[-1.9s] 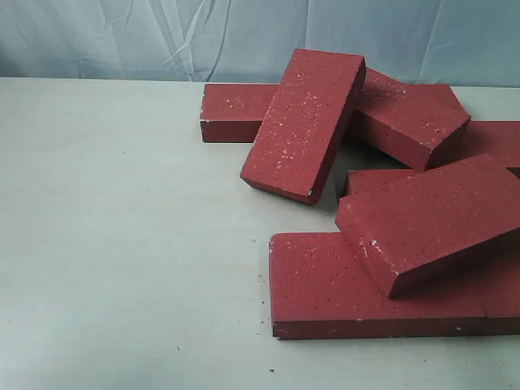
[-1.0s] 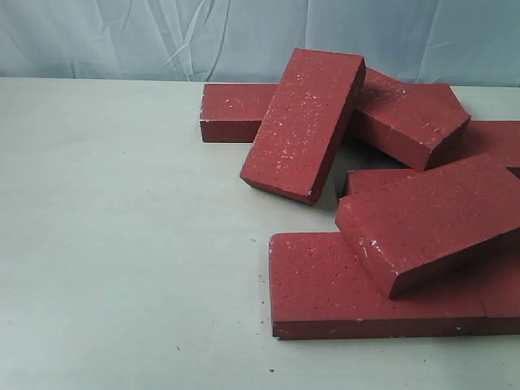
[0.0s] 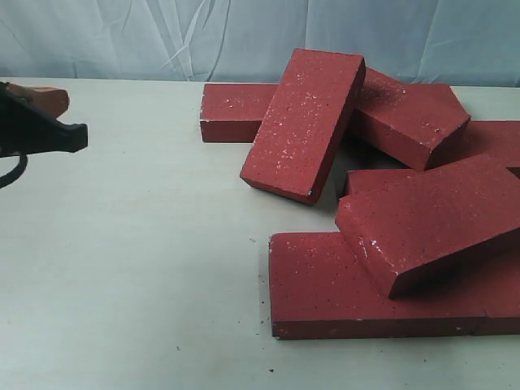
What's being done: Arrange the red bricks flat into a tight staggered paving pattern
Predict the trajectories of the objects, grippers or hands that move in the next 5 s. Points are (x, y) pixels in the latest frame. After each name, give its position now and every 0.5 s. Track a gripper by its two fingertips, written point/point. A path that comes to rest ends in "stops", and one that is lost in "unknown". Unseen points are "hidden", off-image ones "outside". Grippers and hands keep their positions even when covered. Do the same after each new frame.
red brick: (440, 222) (440, 222) (440, 222) (440, 222) (440, 222) (440, 222) (440, 222) (442, 221) (439, 215) (364, 168) (241, 148)
robot's left gripper: (70, 99)/(70, 99) (105, 113)/(105, 113) (108, 110)/(108, 110) (110, 108)/(110, 108) (112, 112)/(112, 112) (236, 191)/(237, 192) (309, 230)/(309, 230) (327, 244)/(327, 244) (353, 240)/(353, 241) (272, 171)/(272, 171) (137, 155)/(137, 156)
robot's right gripper: outside (429, 109)/(429, 109) (439, 215)/(439, 215) (514, 206)/(514, 206) outside outside outside outside (503, 184)/(505, 184) (450, 151)/(452, 151) (329, 118)/(330, 117)

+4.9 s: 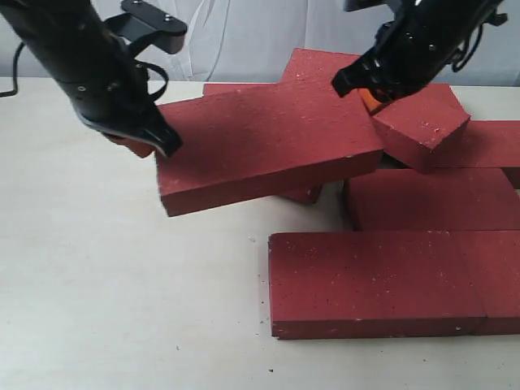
red brick: (267, 145) (134, 163) (114, 182) (110, 191) stops
white-speckled red brick: (305, 125) (305, 125) (305, 125) (305, 125) (305, 125) (305, 125) (305, 125) (305, 125) (305, 125) (300, 125) (294, 117)
robot's left gripper: (163, 152)/(163, 153) (53, 156)/(53, 156) (32, 183)/(33, 183) (14, 155)/(14, 155) (139, 125)/(139, 125) (209, 133)/(209, 133) (232, 139)/(232, 139) (249, 153)/(249, 153) (256, 142)/(256, 142) (236, 129)/(237, 129) (258, 137)/(258, 137)
robot's right gripper: (353, 116)/(355, 115) (238, 152)/(239, 152) (203, 171)/(204, 170) (224, 141)/(225, 140) (374, 120)/(376, 119) (368, 148)/(368, 148) (358, 145)/(358, 145) (352, 157)/(352, 157) (340, 153)/(340, 153) (340, 154)/(340, 154) (333, 147)/(333, 147)

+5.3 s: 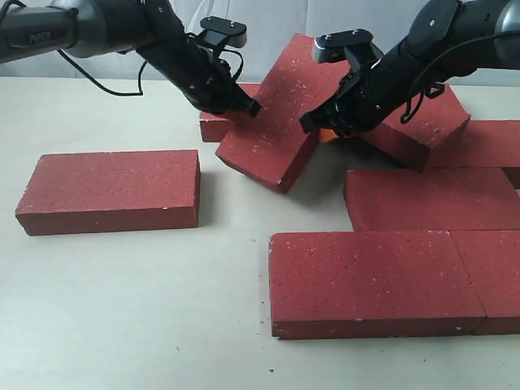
red brick: (110, 192) (110, 192) (110, 192) (110, 192) (111, 192) (111, 192) (111, 192) (111, 192) (111, 192) (122, 189) (150, 183)
white-speckled red brick: (290, 112) (260, 89) (167, 114) (110, 198) (100, 237) (100, 265) (101, 293) (101, 298) stops
robot's left gripper: (253, 121)/(253, 121) (217, 90)/(217, 90) (126, 113)/(126, 113) (64, 184)/(64, 184) (37, 242)/(37, 242) (37, 200)/(37, 200) (114, 137)/(114, 138) (172, 142)/(172, 142) outside (29, 203)/(29, 203) (80, 186)/(81, 186)
robot's right gripper: (318, 139)/(318, 139) (285, 122)/(285, 122) (210, 137)/(211, 137) (152, 216)/(152, 216) (116, 305)/(116, 305) (129, 302)/(129, 302) (317, 99)/(317, 99) (359, 72)/(359, 72) (190, 197)/(190, 197) (167, 200)/(167, 200) (181, 181)/(181, 181)

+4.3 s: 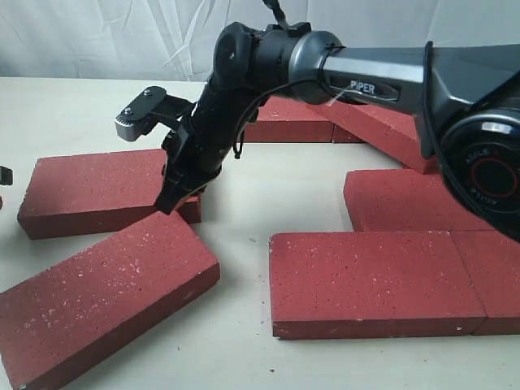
red brick: (111, 192) (139, 186) (166, 180) (179, 174) (181, 169) (194, 162) (211, 160) (228, 157) (241, 167) (244, 166) (244, 163)
robot's left gripper: (1, 198)/(1, 198) (60, 189)/(61, 189) (89, 173)/(89, 173) (100, 168)/(100, 168) (99, 173)/(100, 173) (125, 165)/(125, 165) (146, 162)/(146, 162) (163, 159)/(163, 159) (150, 162)/(150, 162) (161, 170)/(161, 170) (159, 169)/(159, 169)
robot's right gripper: (167, 204)/(167, 204) (171, 185)/(171, 185) (195, 176)/(195, 176) (217, 205)/(217, 205) (213, 204)/(213, 204) (219, 186)/(219, 186) (237, 188)/(237, 188) (255, 183)/(255, 183) (265, 190)/(265, 190) (236, 207)/(236, 207) (214, 187)/(214, 187)

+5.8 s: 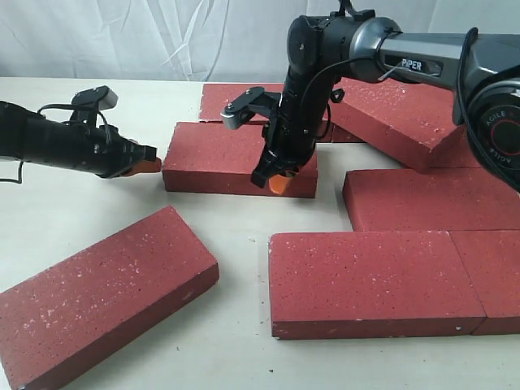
red brick: (241, 159) (245, 158) (249, 158) (254, 157) (262, 157) (270, 158) (278, 157) (284, 157) (287, 157) (296, 157) (306, 157)
robot's left gripper: (164, 166)/(165, 166) (175, 164)/(176, 164) (177, 163)/(177, 163) (145, 155)/(146, 155) (171, 163)/(172, 163) (197, 171)/(197, 171) (205, 164)/(206, 164) (211, 162)/(211, 162) (205, 162)/(205, 162) (221, 169)/(222, 169) (236, 171)/(236, 171)
robot's right gripper: (274, 191)/(274, 191) (279, 184)/(279, 184) (281, 192)/(281, 192) (271, 178)/(271, 178) (261, 199)/(261, 199) (269, 202)/(269, 202) (272, 202)/(272, 202) (269, 202)/(269, 202) (287, 157)/(287, 157) (379, 140)/(379, 140) (408, 141)/(408, 141)

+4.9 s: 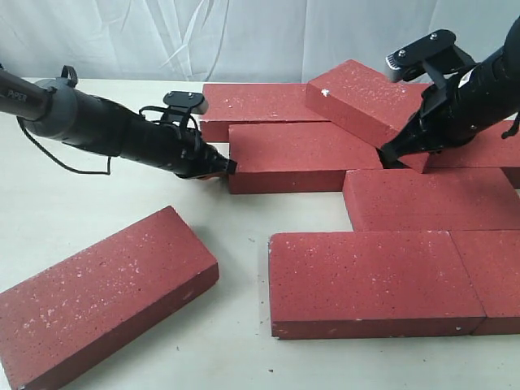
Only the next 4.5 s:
red brick: (304, 157) (315, 156) (325, 156) (336, 155) stops
robot's left gripper: (235, 172)/(235, 172) (249, 168)/(250, 168) (259, 166)/(259, 166) (267, 168)/(267, 169) (256, 164)/(257, 164) (262, 171)/(262, 171) (271, 172)/(271, 172) (235, 146)/(236, 146) (145, 177)/(146, 177) outside
robot's right gripper: (407, 148)/(407, 148) (408, 137)/(408, 137) (408, 137)/(408, 137) (407, 136)/(407, 136) (407, 135)/(407, 135) (404, 134)/(404, 134) (403, 134)/(403, 134) (400, 132)/(400, 132) (273, 176)/(273, 176) (229, 202)/(229, 202)

